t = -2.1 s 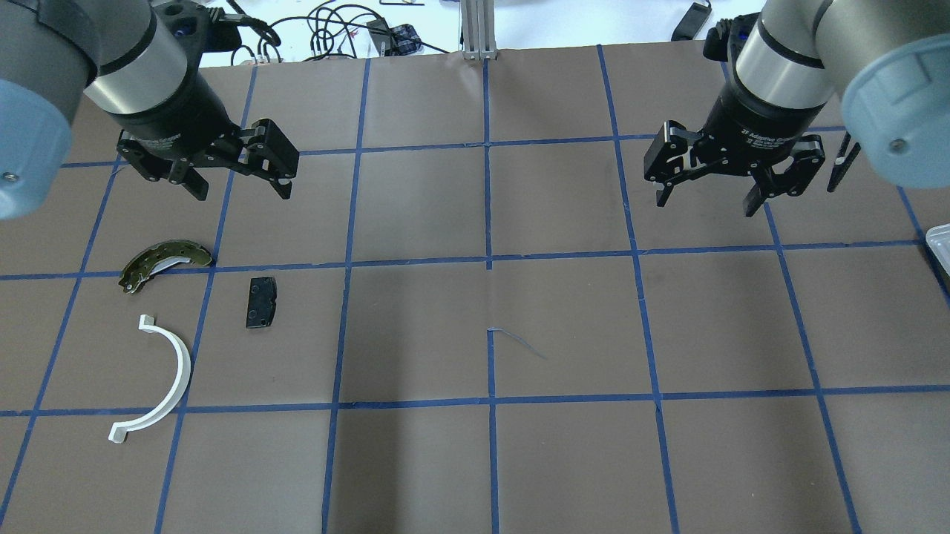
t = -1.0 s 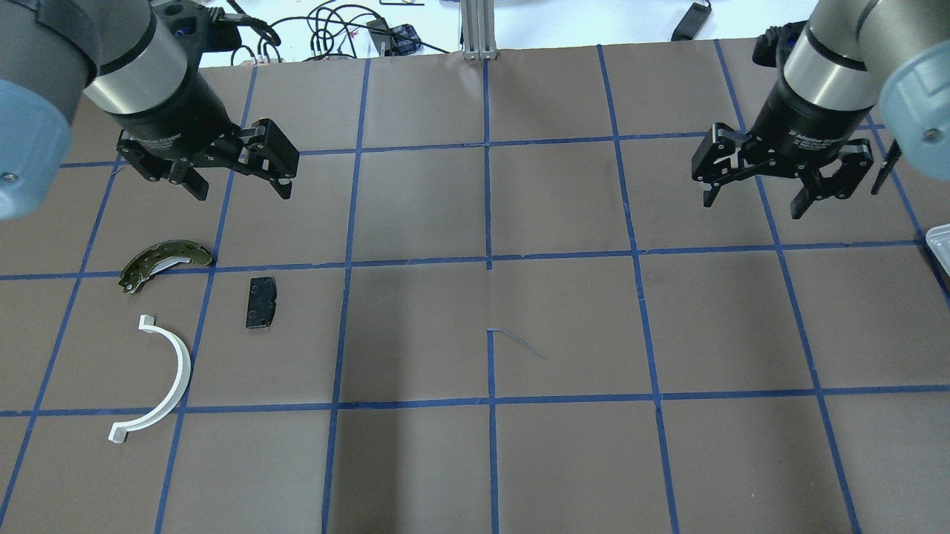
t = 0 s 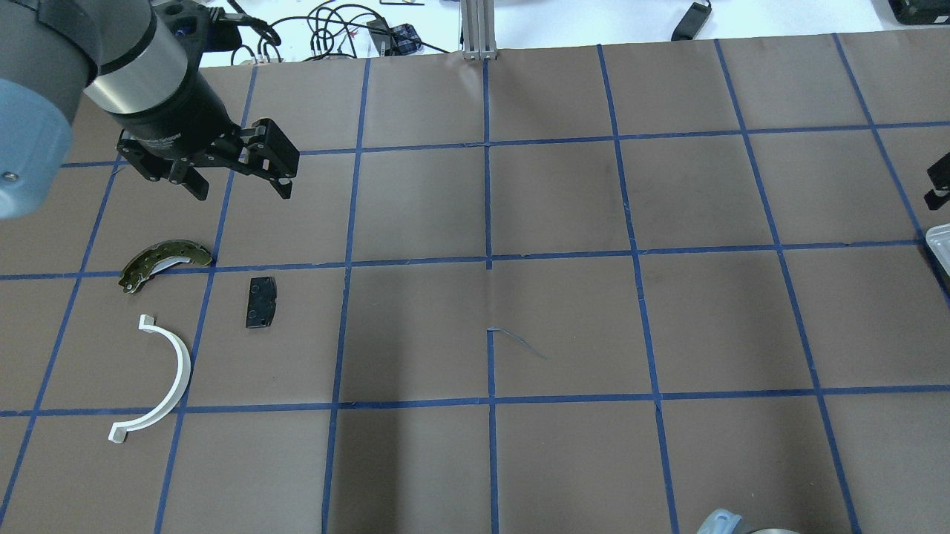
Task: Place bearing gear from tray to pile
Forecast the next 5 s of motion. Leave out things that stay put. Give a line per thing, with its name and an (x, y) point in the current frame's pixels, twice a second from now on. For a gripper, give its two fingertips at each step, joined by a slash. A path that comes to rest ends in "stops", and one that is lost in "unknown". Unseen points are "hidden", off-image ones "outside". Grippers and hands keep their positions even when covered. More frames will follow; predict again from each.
small black bearing gear: hidden hidden hidden hidden hidden hidden hidden hidden hidden (793, 184) (697, 188)
robot's right gripper: (938, 204)/outside outside outside outside outside outside outside outside outside (843, 194)/(858, 192) (687, 184)/(701, 183)

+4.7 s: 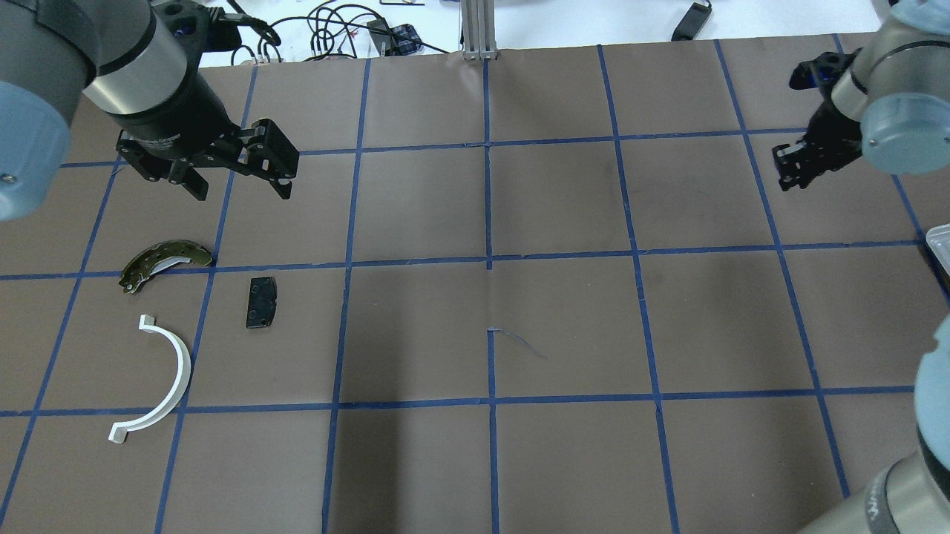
small black bearing gear: (793, 184) (644, 191) (555, 227) (487, 260) (478, 264) stops
robot's left gripper: (210, 194)/(286, 192) (209, 194)/(286, 192) (209, 194)/(285, 192) (212, 193)/(288, 191) (217, 196)/(292, 193) (253, 207)/(324, 198) (328, 218)/(391, 212) (388, 235)/(444, 230) (430, 244)/(482, 240) (446, 255)/(495, 252) (452, 261)/(492, 259)
robot's right gripper: (787, 186)/(802, 184) (639, 190)/(653, 189) (527, 228)/(540, 227) (483, 262)/(497, 261) (469, 267)/(494, 265) (495, 228)/(547, 224) (613, 176)/(669, 179) (785, 170)/(846, 174) (945, 217)/outside outside outside

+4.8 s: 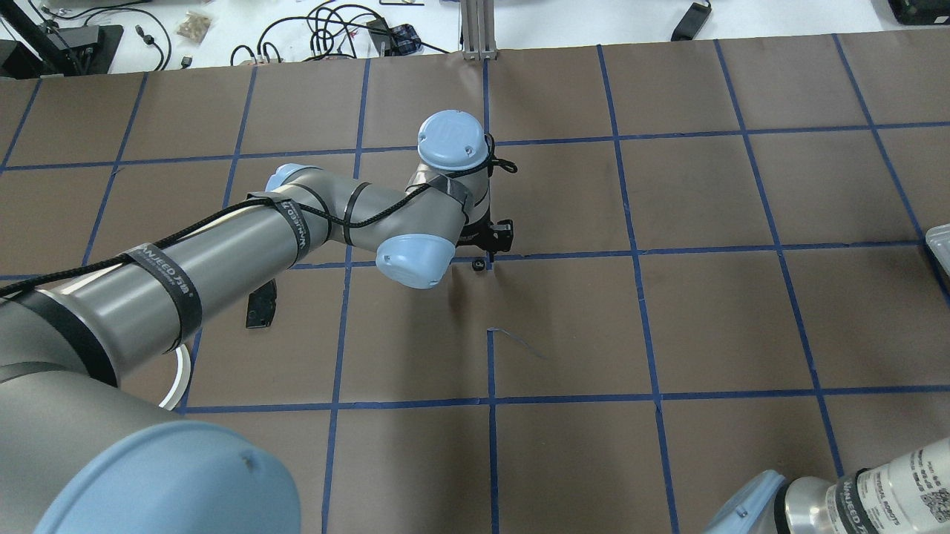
small black bearing gear: (478, 264) (478, 264) (478, 264) (468, 255) (423, 236) (301, 233) (225, 268) (210, 295) (213, 302) (216, 309) (217, 310)
small black bearing gear: hidden hidden hidden hidden hidden hidden hidden (857, 200) (720, 199) (582, 199) (499, 239)
robot's left gripper: (448, 258)/(492, 256) (456, 264)/(493, 263) (458, 266)/(492, 265) (469, 259)/(482, 259) (424, 233)/(437, 233) (299, 224)/(312, 224) (212, 269)/(224, 272) (209, 296)/(221, 297) (211, 305)/(224, 307) (190, 290)/(237, 295) (188, 252)/(239, 256)
robot's right gripper: outside outside outside outside outside outside outside (856, 198)/(873, 199) (714, 184)/(730, 187) (578, 194)/(593, 199) (489, 238)/(503, 242)

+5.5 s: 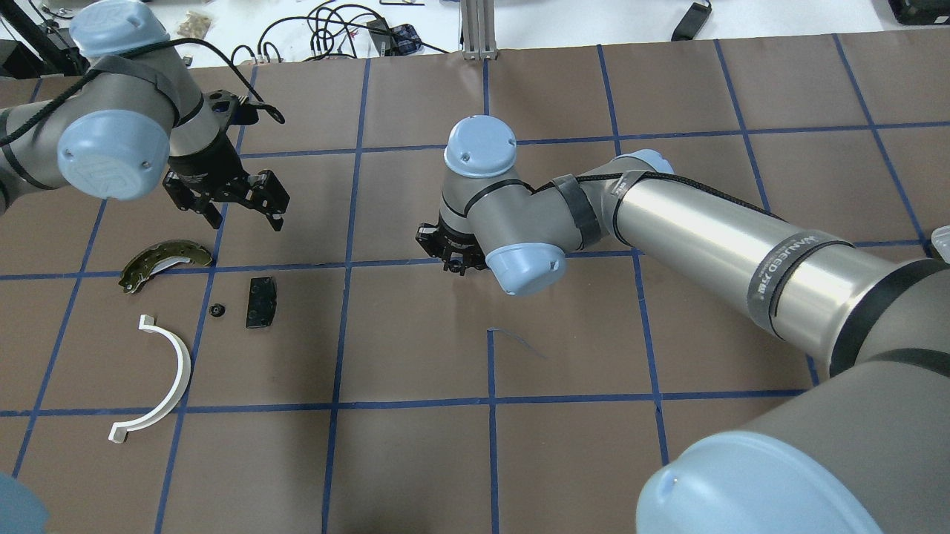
small black bearing gear: (454, 268) (454, 272) (454, 273) (454, 273) (454, 273) (454, 273) (454, 273) (454, 273) (446, 256) (367, 248) (271, 248)
robot's left gripper: (222, 225)/(278, 227) (229, 205)/(288, 207) (232, 182)/(301, 185) (307, 199)/(373, 198) (394, 233)/(451, 230) (420, 261)/(472, 259) (426, 275)/(477, 272) (439, 275)/(466, 274) (443, 261)/(456, 260) (382, 236)/(396, 236) (261, 249)/(275, 251)
robot's right gripper: (451, 266)/(464, 270) (456, 251)/(495, 260) (519, 207)/(574, 216) (630, 190)/(692, 195) (682, 186)/(754, 190) (661, 181)/(738, 184) (659, 186)/(736, 188) (657, 184)/(734, 188) (661, 180)/(738, 182) stops

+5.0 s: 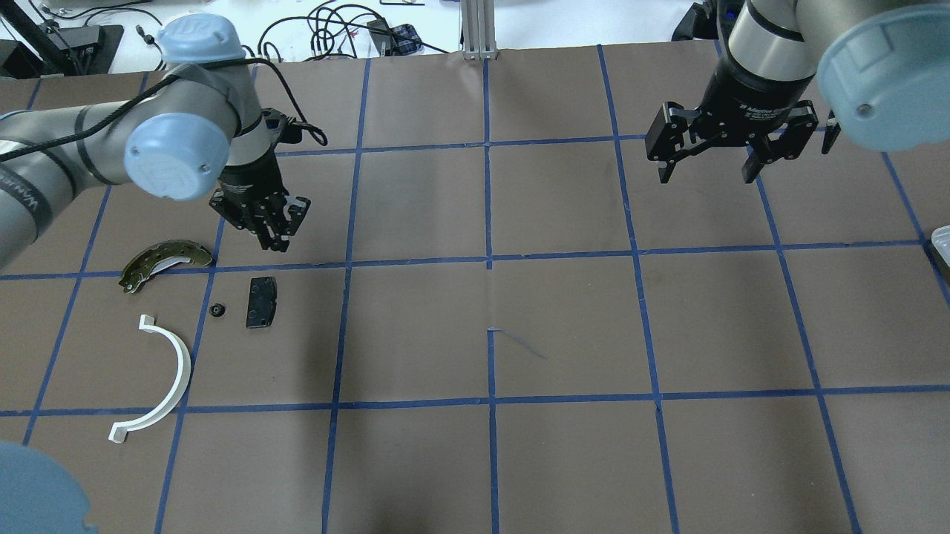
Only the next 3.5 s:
small black bearing gear: (275, 245) (235, 278) (199, 309) (202, 320) (206, 330) (217, 341) stops
robot's left gripper: (270, 245)/(285, 247) (205, 285)/(219, 287) (194, 311)/(208, 312) (187, 320)/(201, 321) (200, 331)/(213, 332) (206, 337)/(226, 338) (187, 302)/(240, 304) (211, 221)/(274, 223)

